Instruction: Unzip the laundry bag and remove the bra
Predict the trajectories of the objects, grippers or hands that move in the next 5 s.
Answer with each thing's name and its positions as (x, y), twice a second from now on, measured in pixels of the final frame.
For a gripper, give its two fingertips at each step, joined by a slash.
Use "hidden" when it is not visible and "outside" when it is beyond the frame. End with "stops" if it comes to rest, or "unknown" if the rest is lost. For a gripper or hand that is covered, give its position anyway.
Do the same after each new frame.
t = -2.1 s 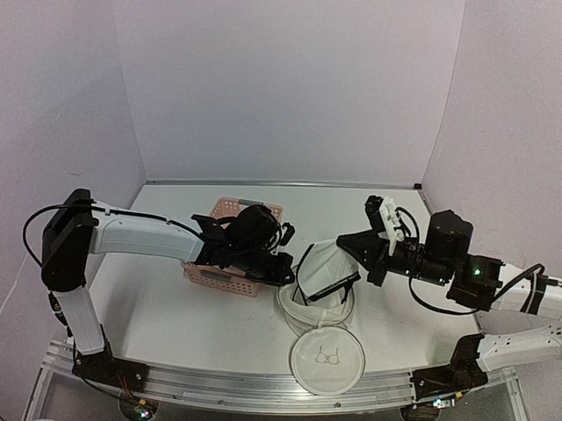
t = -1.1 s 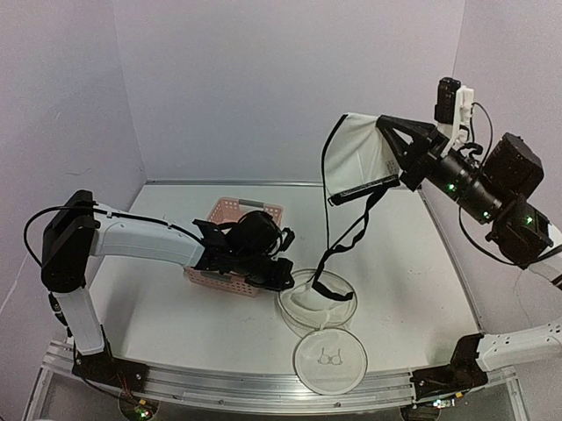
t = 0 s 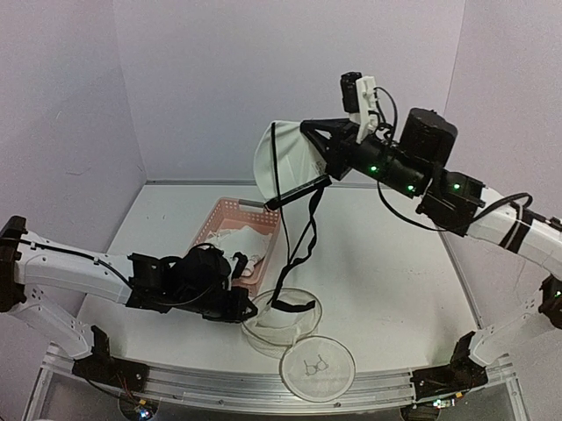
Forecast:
white bra with black straps: (290, 191) (261, 226) (253, 250) (254, 257) (256, 256) (256, 256) (256, 256) (257, 257) (259, 258) (260, 252) (248, 220)
robot's left gripper: (255, 311)/(255, 311) (240, 324)/(241, 324) (237, 326)/(238, 326) (237, 324)/(237, 324) (242, 321)/(242, 321) (243, 321)/(243, 321) stops
robot's right gripper: (303, 126)/(303, 126) (253, 172)/(253, 172) (238, 202)/(239, 202) (239, 215)/(250, 211) (279, 247)/(284, 234) (299, 309)/(296, 289) (277, 320)/(275, 300) (274, 327)/(272, 318) (275, 317)/(275, 316) (273, 268)/(273, 267) (242, 193)/(242, 193)

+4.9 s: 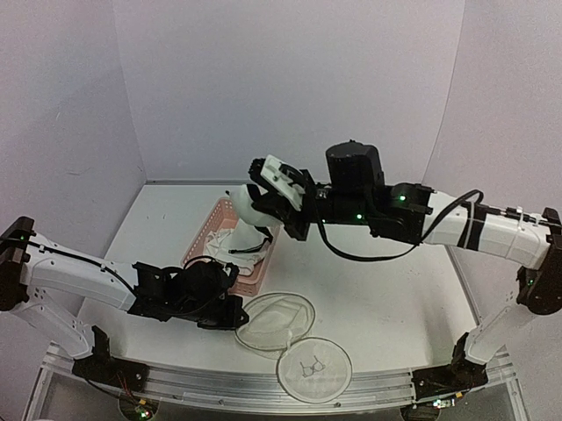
white bra with black straps: (249, 219) (242, 224) (239, 236) stops
round white mesh laundry bag: (295, 347) (295, 347) (296, 347) (305, 345) (318, 337) (316, 317) (315, 313) (315, 314) (313, 313) (310, 304) (313, 289)
robot's left gripper: (246, 319)/(247, 319) (246, 319)/(247, 319) (248, 317)/(248, 317) (259, 314)/(260, 314) (286, 292)/(287, 292) (292, 266)/(292, 266) (290, 263)/(291, 263) (288, 266)/(288, 266) (286, 269)/(286, 269) (281, 270)/(289, 271) (271, 240)/(291, 246)
robot's right gripper: (255, 205)/(255, 204) (231, 212)/(231, 211) (224, 236)/(231, 224) (259, 224)/(271, 208) (328, 242)/(348, 232) (362, 286)/(381, 285) (353, 330)/(369, 332) (344, 340)/(357, 344) (342, 341)/(346, 343) (343, 325)/(344, 326) (344, 310)/(345, 311)

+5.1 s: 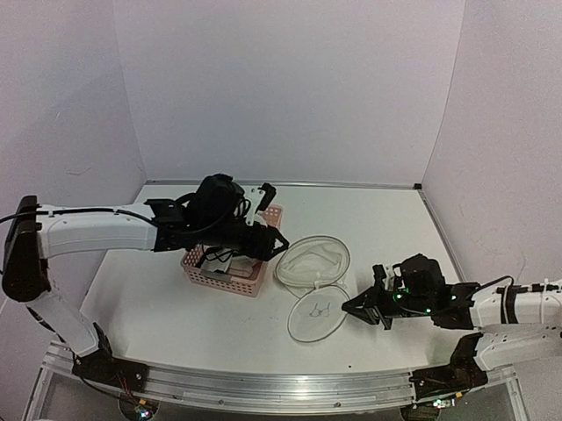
round white mesh laundry bag: (313, 287) (312, 276) (313, 273) (314, 273) (316, 274) (322, 280) (328, 278) (334, 288) (324, 297) (320, 306) (321, 312)
robot's left gripper: (267, 239)/(288, 247) (274, 279)/(293, 303) (299, 312)/(317, 341) (309, 308)/(325, 331) (312, 312)/(318, 322) (315, 315)/(316, 316) (314, 301)/(315, 302) (311, 292)/(311, 293) (300, 298)/(300, 299) (300, 303)/(301, 304) (301, 304)/(301, 305)
robot's right gripper: (344, 307)/(344, 307) (336, 293)/(336, 293) (337, 290)/(337, 291) (340, 288)/(340, 289) (342, 288)/(342, 288) (341, 284)/(347, 300) (343, 269)/(354, 278) (368, 254)/(380, 250) (356, 294)/(358, 272) (342, 307)/(340, 288) (335, 304)/(334, 301)

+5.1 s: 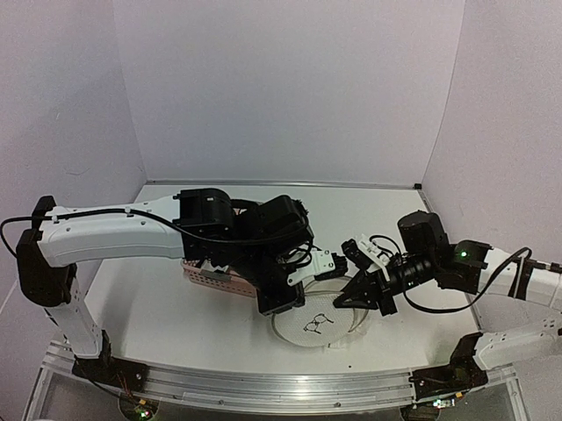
round white mesh laundry bag: (321, 312) (326, 310) (334, 304) (337, 307) (341, 314) (331, 300) (321, 285) (317, 269) (316, 257) stops
robot's left gripper: (301, 304)/(301, 305) (297, 273)/(306, 301) (286, 226)/(306, 256) (288, 224)/(310, 252) (289, 230)/(311, 257) (287, 236)/(309, 263) (277, 238)/(300, 263) (267, 233)/(292, 257) (262, 225)/(289, 247) (260, 222)/(288, 243) (238, 204)/(272, 220)
robot's right gripper: (334, 303)/(334, 302) (340, 298)/(340, 297) (354, 290)/(355, 290) (367, 294)/(368, 294) (368, 310)/(368, 310) (375, 315)/(375, 316) (349, 297)/(349, 297) (337, 267)/(338, 269) (335, 255)/(340, 262) (344, 251)/(350, 259) (366, 234)/(381, 247)

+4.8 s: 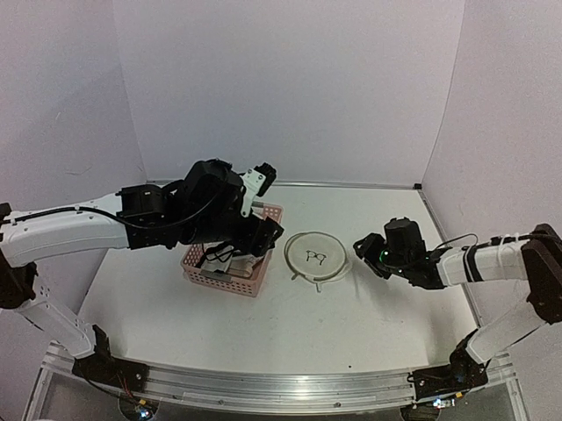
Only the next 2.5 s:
robot's left gripper: (251, 213)/(280, 231) (210, 190)/(245, 194) (153, 174)/(183, 162) (130, 191)/(161, 178) (129, 193)/(158, 184) (126, 188)/(153, 185)
robot's right gripper: (356, 244)/(367, 255) (386, 221)/(412, 238) (427, 212)/(448, 235) (422, 196)/(445, 211) (403, 216)/(430, 221) (415, 217)/(442, 223)

